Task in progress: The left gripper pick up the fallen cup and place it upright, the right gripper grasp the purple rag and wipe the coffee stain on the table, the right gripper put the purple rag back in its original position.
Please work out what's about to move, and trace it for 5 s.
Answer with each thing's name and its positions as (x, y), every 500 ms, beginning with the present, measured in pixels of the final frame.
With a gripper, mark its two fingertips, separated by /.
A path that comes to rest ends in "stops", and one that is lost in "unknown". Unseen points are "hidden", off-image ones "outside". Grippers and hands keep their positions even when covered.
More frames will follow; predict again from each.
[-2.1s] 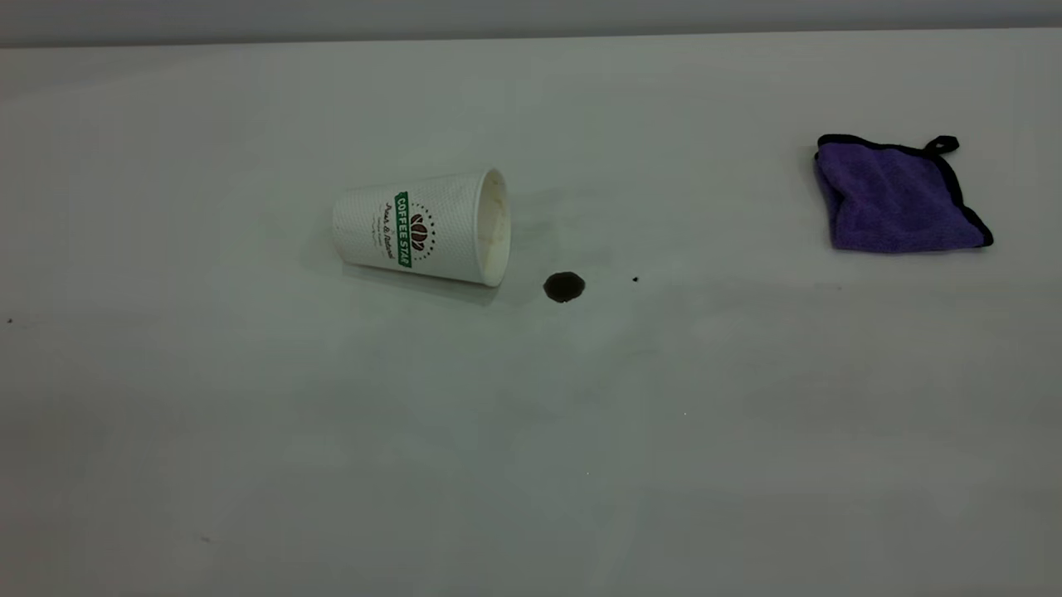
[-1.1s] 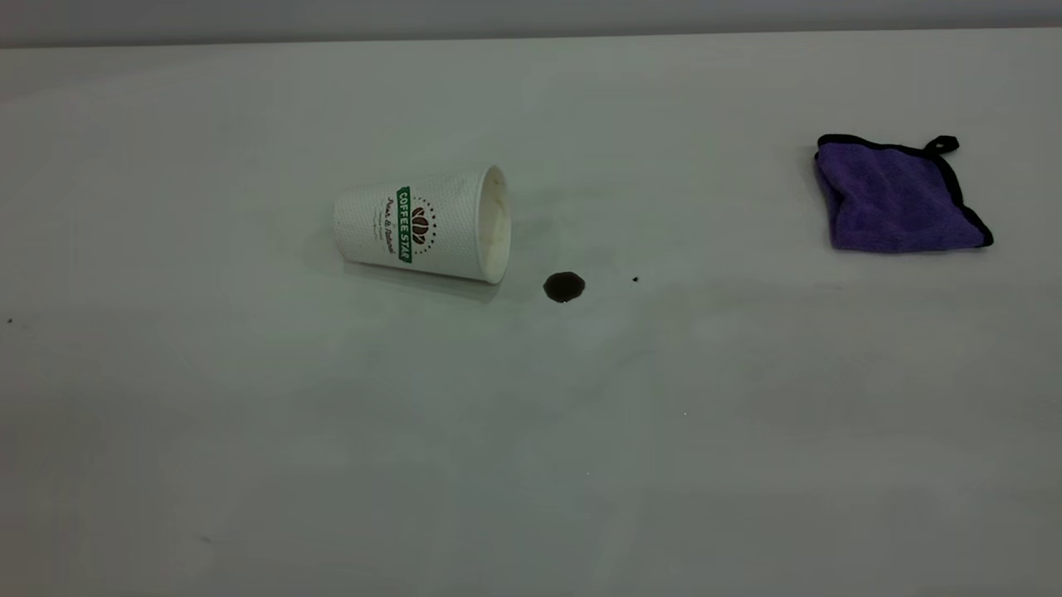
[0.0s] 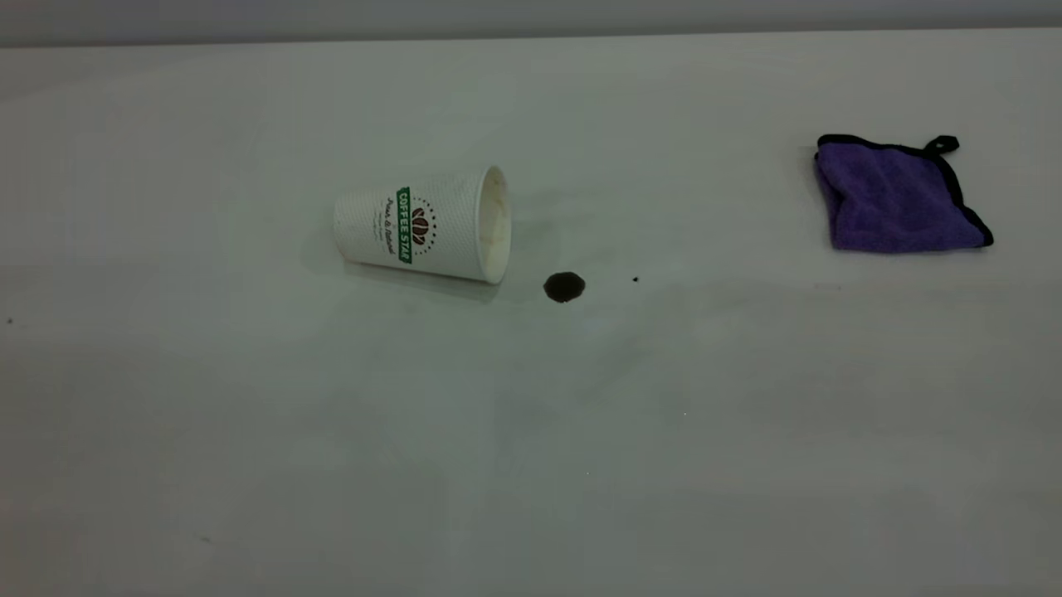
white paper coffee cup: (425, 224) (425, 224) (425, 224) (425, 224) (425, 224) (419, 224) (401, 174) (382, 118) (371, 89) (381, 120) (404, 146)
robot's left gripper: outside outside outside (343, 54)/(432, 119) (440, 146)/(510, 202) (427, 144)/(480, 193) (421, 145)/(424, 147) outside outside (353, 67)/(354, 68) (371, 92)/(377, 92)

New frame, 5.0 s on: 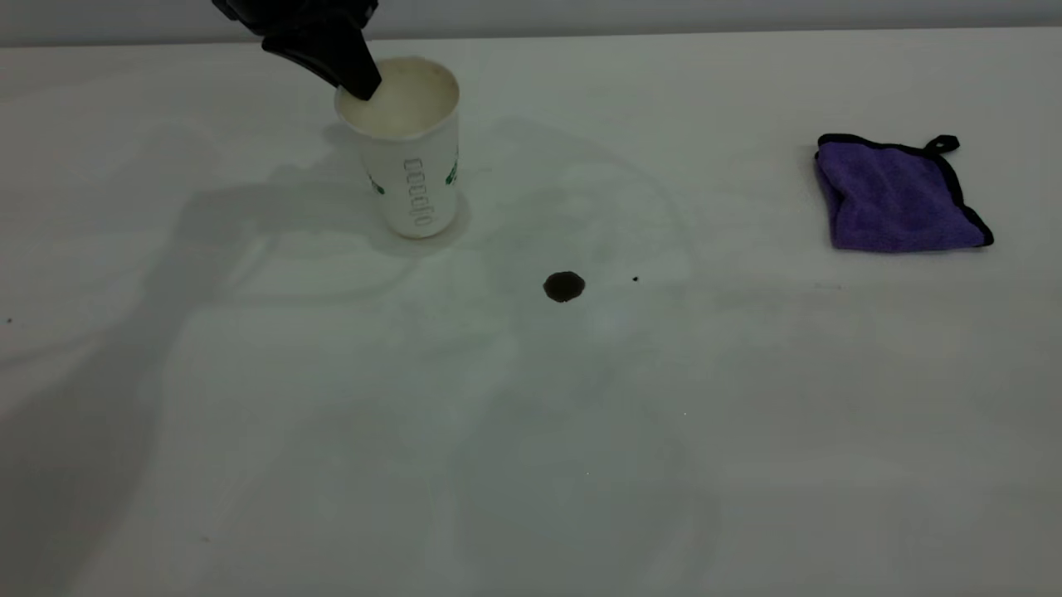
robot's left gripper: (372, 91)/(376, 91) (363, 91)/(387, 95) outside outside outside outside outside outside stops

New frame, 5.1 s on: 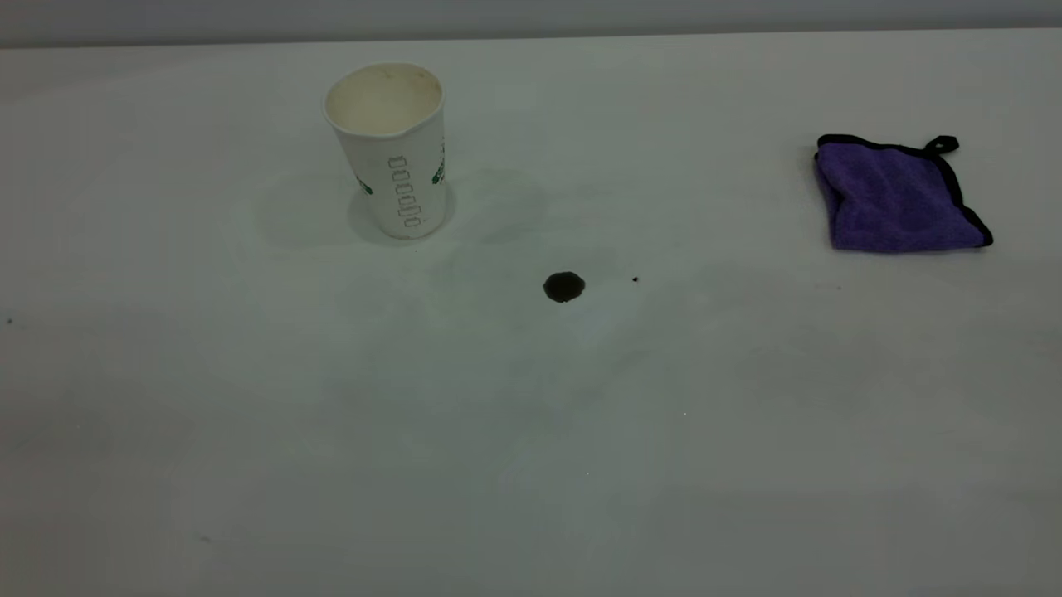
purple rag with black trim: (899, 196) (899, 196) (899, 196) (899, 196) (881, 194) (804, 187) (727, 180) (675, 195) (637, 221) (626, 240) (818, 214)
robot's right gripper: outside outside (991, 107)/outside (884, 176)/(962, 163) (868, 184)/(931, 167) (895, 196)/(911, 192) (778, 174)/(783, 173) (608, 216)/(613, 214) (527, 291)/(532, 288) (641, 233)/(647, 231) (847, 218)/(856, 217)

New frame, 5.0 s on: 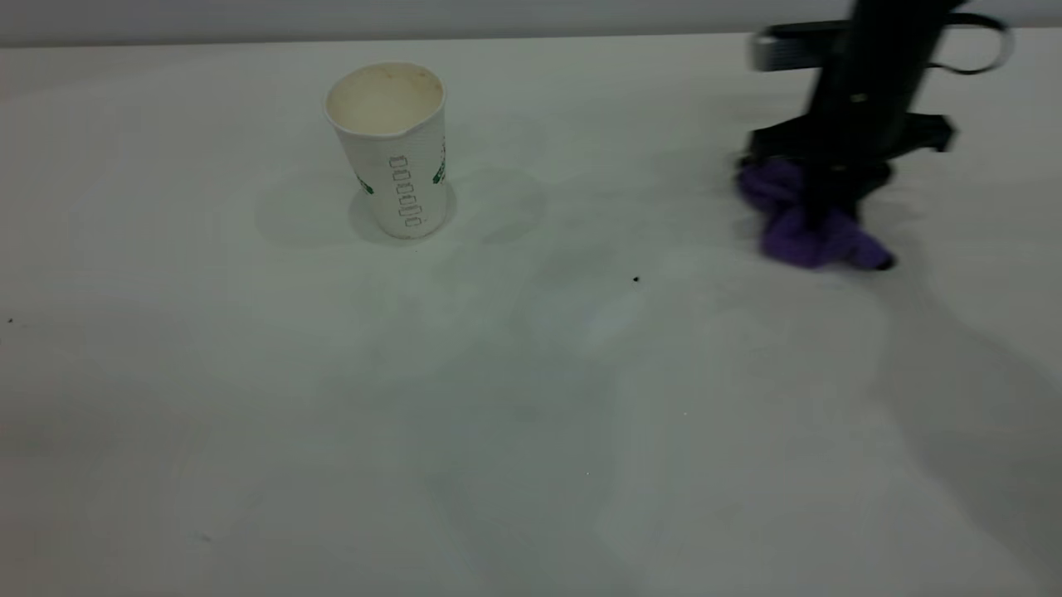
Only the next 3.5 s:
purple rag with black trim: (810, 214) (918, 212) stops
robot's right gripper: (832, 220)/(839, 219) (923, 175)/(1009, 166) outside outside outside outside outside outside

